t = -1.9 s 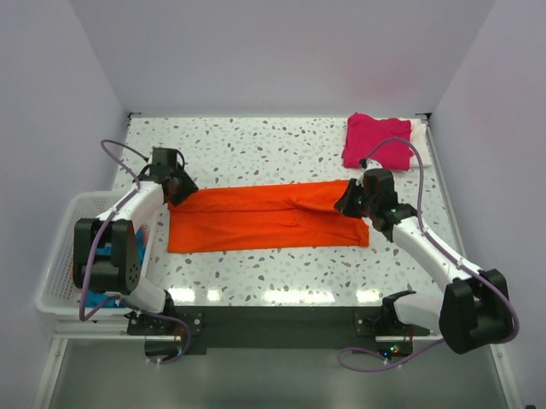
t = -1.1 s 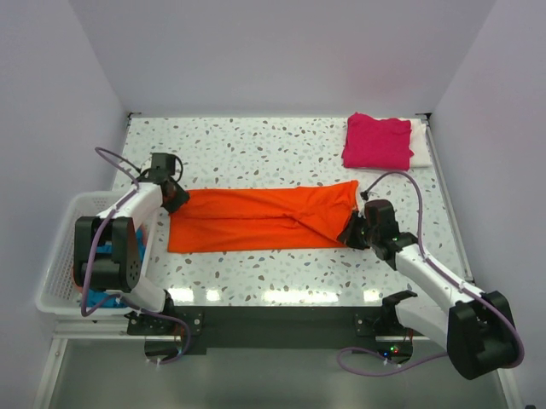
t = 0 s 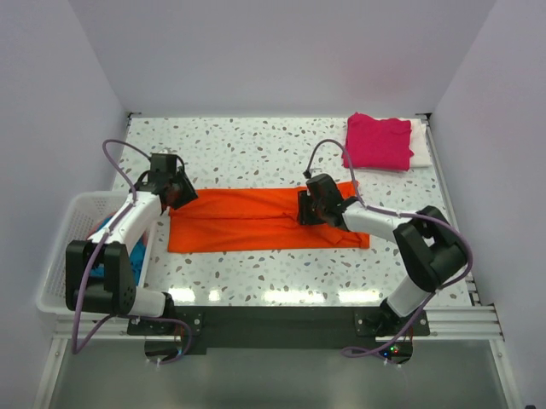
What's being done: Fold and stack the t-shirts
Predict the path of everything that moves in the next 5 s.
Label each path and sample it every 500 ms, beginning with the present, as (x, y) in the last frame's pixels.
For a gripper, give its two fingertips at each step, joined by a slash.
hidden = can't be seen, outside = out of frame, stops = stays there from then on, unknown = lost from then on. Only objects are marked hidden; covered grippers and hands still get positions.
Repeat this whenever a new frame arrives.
robot's left gripper: (189, 200)/(197, 196) (190, 201)/(198, 197) (191, 203)/(199, 199) (192, 202)/(199, 198) (192, 205)/(199, 201) (192, 205)/(200, 201) (192, 206)/(200, 202) (192, 206)/(200, 202) (193, 206)/(200, 202) (193, 206)/(200, 202) (200, 207)/(212, 203)
robot's right gripper: (298, 218)/(307, 217) (299, 210)/(308, 208) (298, 208)/(304, 207) (298, 212)/(298, 212) (286, 224)/(286, 224) (292, 217)/(300, 215) (293, 209)/(303, 207) (299, 213)/(299, 213) (295, 221)/(295, 221) (287, 230)/(287, 230) (289, 219)/(306, 218)

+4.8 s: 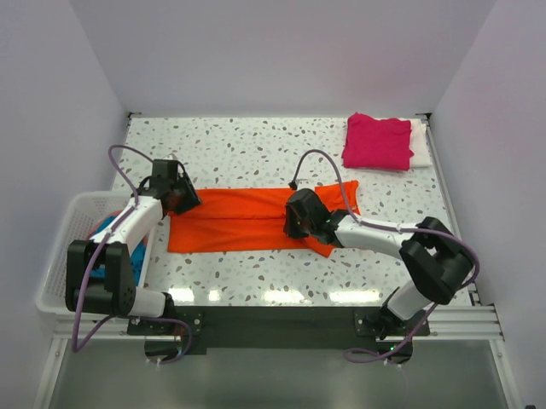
orange t-shirt: (269, 219) (269, 219) (266, 217) (261, 211) (269, 212) (270, 213) (279, 210) (288, 206) stops
robot's left gripper: (193, 206)/(201, 202) (215, 212)/(226, 210) (225, 232)/(234, 232) (251, 241)/(259, 242) (269, 216)/(285, 216) (240, 242)/(248, 244) (258, 255)/(266, 257) (277, 250)/(291, 253) (249, 235)/(266, 237) (236, 269)/(250, 271) (241, 276)/(253, 277)
robot's right gripper: (284, 229)/(287, 229) (319, 205)/(336, 208) (318, 211)/(335, 214) (290, 161)/(307, 160) (289, 145)/(314, 141) (299, 172)/(308, 172) (293, 161)/(302, 161) (289, 152)/(313, 148) (307, 189)/(331, 190) (310, 270)/(325, 270) (309, 278)/(322, 281)

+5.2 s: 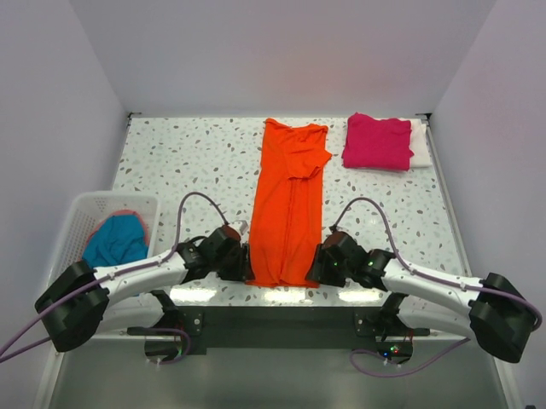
orange t-shirt: (288, 206) (288, 212) (290, 206) (291, 198) (291, 193) (292, 190) stops
robot's left gripper: (244, 277)/(253, 278) (251, 291)/(251, 291) (261, 273)/(261, 273) (267, 230)/(267, 230) (271, 210)/(271, 210) (268, 198)/(268, 198) (263, 193)/(263, 193) (255, 187)/(271, 184) (274, 197)/(276, 197) (276, 193)/(280, 193) (270, 191)/(277, 190)
robot's right gripper: (306, 278)/(319, 281) (310, 290)/(310, 290) (312, 275)/(312, 275) (314, 241)/(314, 241) (312, 218)/(312, 218) (315, 204)/(315, 204) (317, 197)/(317, 197) (314, 181)/(329, 186) (298, 201)/(302, 202) (309, 189)/(313, 190) (311, 191)/(316, 192)

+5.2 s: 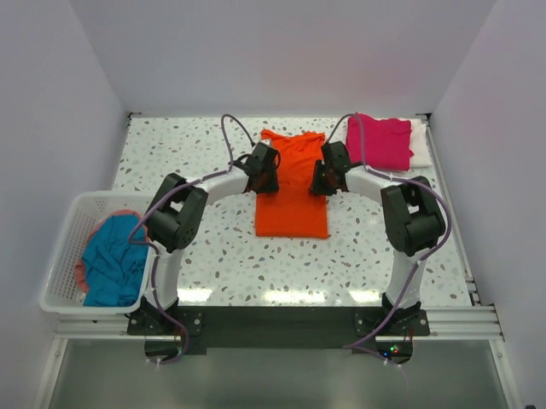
orange t-shirt: (292, 186) (288, 201) (284, 217) (285, 218) (285, 218) (285, 218) (285, 219) (286, 223) (286, 227) (289, 215) (290, 204)
robot's left gripper: (270, 190)/(276, 189) (256, 209)/(262, 207) (254, 225)/(261, 223) (239, 222)/(258, 219) (232, 263)/(249, 260) (237, 270)/(250, 268) (242, 270)/(249, 268) (248, 274)/(248, 274) (246, 270)/(246, 270) (250, 231)/(250, 231) (262, 193)/(262, 193)
robot's right gripper: (311, 191)/(316, 193) (304, 209)/(309, 209) (302, 228)/(312, 230) (319, 231)/(329, 233) (313, 271)/(321, 274) (311, 274)/(319, 279) (307, 273)/(314, 278) (312, 279)/(312, 279) (310, 284)/(310, 284) (319, 253)/(319, 253) (327, 211)/(327, 211)

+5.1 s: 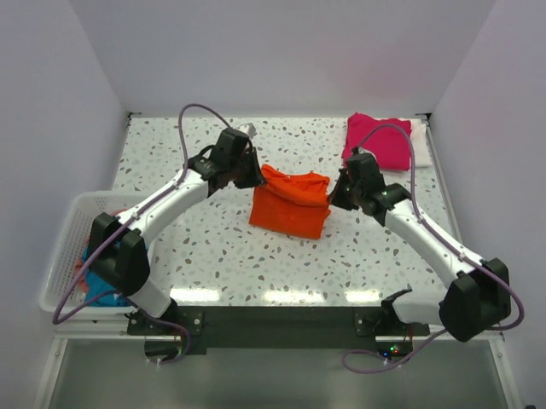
orange t-shirt: (290, 203) (290, 199) (291, 196) (291, 196) (291, 195) (290, 194) (286, 190) (286, 190) (285, 190) (285, 190) (303, 182)
robot's left gripper: (265, 182)/(265, 182) (254, 165)/(272, 160) (257, 170)/(265, 168) (270, 170)/(277, 170) (272, 164)/(277, 163) (265, 168)/(268, 167) (255, 162)/(271, 159) (263, 154)/(275, 153) (280, 192)/(288, 193) (278, 192)/(285, 192) (264, 155)/(273, 155)
robot's right gripper: (329, 199)/(329, 199) (324, 168)/(342, 176) (324, 195)/(342, 202) (325, 196)/(334, 200) (306, 171)/(312, 174) (318, 178)/(323, 181) (324, 174)/(338, 183) (313, 194)/(331, 202) (305, 188)/(321, 194) (306, 193)/(306, 193) (327, 177)/(327, 177)

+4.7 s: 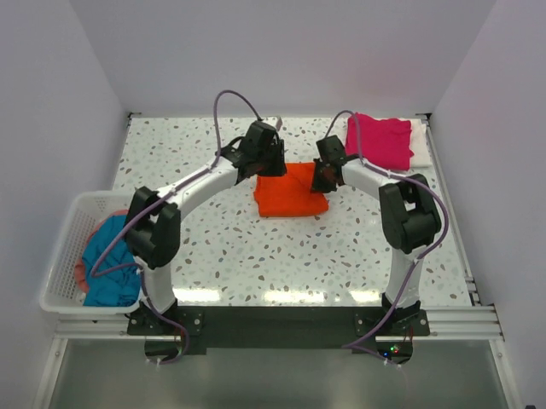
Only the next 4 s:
orange t-shirt: (290, 190) (314, 173) (332, 151) (347, 136) (363, 136) (373, 141) stops
robot's left gripper: (277, 170)/(285, 170) (251, 171)/(260, 172) (241, 176)/(250, 177) (241, 181)/(250, 181) (244, 184)/(252, 185) (245, 187)/(254, 188) (245, 186)/(254, 187) (233, 198)/(243, 199) (227, 210)/(237, 211)
robot's right gripper: (314, 190)/(315, 190) (335, 159)/(335, 159) (348, 134)/(348, 134) (362, 114)/(363, 114) (380, 115)/(381, 115) (390, 131)/(418, 128) (366, 132)/(395, 137) (312, 179)/(341, 179) (317, 201)/(344, 202)

